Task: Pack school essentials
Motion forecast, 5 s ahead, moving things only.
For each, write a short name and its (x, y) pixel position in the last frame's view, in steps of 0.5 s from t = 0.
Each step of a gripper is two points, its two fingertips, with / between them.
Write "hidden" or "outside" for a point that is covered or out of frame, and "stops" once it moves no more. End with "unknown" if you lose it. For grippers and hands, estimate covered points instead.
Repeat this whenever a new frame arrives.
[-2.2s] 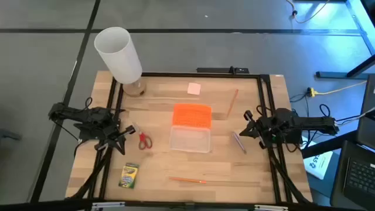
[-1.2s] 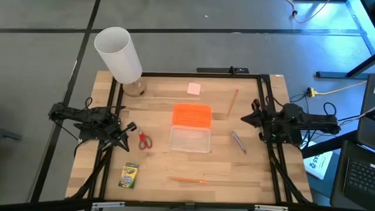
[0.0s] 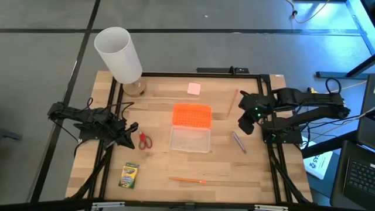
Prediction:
robot's left gripper: (134, 149)/(134, 149) (147, 132)/(147, 132) (145, 124)/(145, 124) (148, 124)/(148, 124) stops
robot's right gripper: (238, 122)/(238, 122) (239, 127)/(239, 127) (237, 128)/(237, 128) (235, 131)/(235, 131) (233, 132)/(236, 129) (232, 135)/(237, 130) (231, 136)/(236, 132) (233, 136)/(238, 132) (233, 138)/(236, 134) (234, 137)/(235, 136) (229, 134)/(230, 132)

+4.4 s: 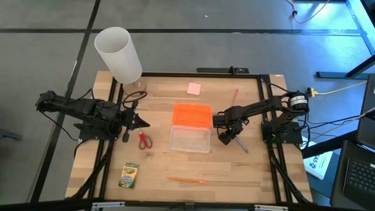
purple pen: (240, 143) (236, 140) (234, 138) hidden hidden hidden hidden hidden hidden (194, 129) (194, 129)
robot's left gripper: (150, 126)/(150, 126) (150, 126)/(150, 126) (150, 126)/(150, 126) (150, 126)/(150, 126) (150, 126)/(150, 126) (150, 126)/(150, 126) (150, 126)/(150, 126) (150, 126)/(150, 126) (150, 118)/(150, 118) (144, 125)/(144, 125) (140, 137)/(140, 137)
robot's right gripper: (234, 137)/(236, 136) (232, 135)/(233, 134) (222, 129)/(224, 127) (200, 123)/(201, 121) (184, 128)/(185, 126) (187, 131)/(187, 129) (187, 132)/(187, 129) (187, 131)/(187, 126) (184, 127)/(185, 123) (188, 119)/(189, 114) (193, 126)/(194, 121)

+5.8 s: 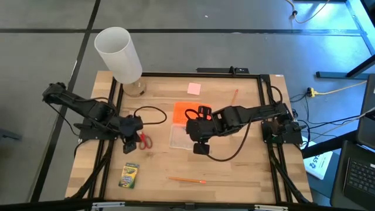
robot's left gripper: (141, 141)/(141, 141) (141, 145)/(141, 145) (141, 144)/(141, 146) (142, 145)/(141, 149) (149, 148)/(148, 152) (150, 147)/(149, 151) (150, 145)/(150, 149) (149, 145)/(149, 149) (149, 147)/(149, 147) (151, 147)/(151, 147) (154, 153)/(154, 153)

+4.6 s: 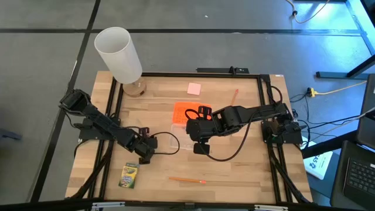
robot's left gripper: (152, 148)/(152, 148) (154, 153)/(154, 153) (153, 152)/(153, 152) (153, 151)/(153, 151) (154, 151)/(155, 152) (153, 148)/(156, 153) (153, 148)/(158, 153) (153, 148)/(156, 151) (150, 150)/(153, 152) (143, 152)/(146, 154) (144, 152)/(145, 153)
robot's right gripper: (192, 134)/(193, 129) (192, 134)/(193, 129) (192, 134)/(193, 129) (189, 135)/(190, 129) (186, 135)/(186, 129) stops

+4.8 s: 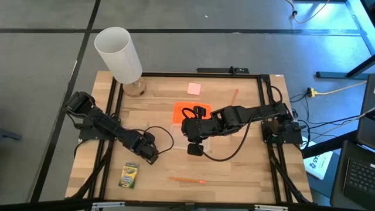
red-handled scissors: (149, 138) (152, 139) (153, 140) (154, 141) (151, 139) (149, 137) (163, 137) (176, 138) (183, 137) stops
robot's left gripper: (143, 152)/(145, 154) (144, 153)/(144, 153) (146, 154)/(146, 154) (146, 153)/(146, 153) (145, 152)/(145, 152) (142, 143)/(142, 144) (160, 144)/(160, 145) (176, 145)/(176, 146) (179, 144)/(179, 145) stops
robot's right gripper: (184, 135)/(185, 129) (184, 135)/(185, 129) (184, 135)/(185, 129) (184, 135)/(184, 130) (192, 137)/(192, 132) (201, 135)/(202, 129) (203, 129)/(205, 123) stops

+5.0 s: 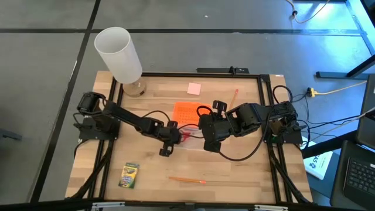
robot's left gripper: (177, 142)/(177, 143) (177, 142)/(177, 144) (177, 141)/(176, 145) (174, 139)/(174, 143) (157, 146)/(157, 151) (151, 146)/(151, 150) (149, 150)/(149, 155) (149, 150)/(149, 155) (149, 152)/(148, 157) (149, 156)/(148, 161) (148, 157)/(147, 163)
robot's right gripper: (203, 129)/(205, 123) (203, 129)/(205, 123) (203, 129)/(205, 123) (204, 130)/(205, 124) (209, 146)/(209, 140) (209, 158)/(210, 153) (200, 179)/(199, 174) (203, 184)/(202, 179) (201, 181)/(201, 176) (201, 184)/(201, 179) (203, 185)/(203, 180)

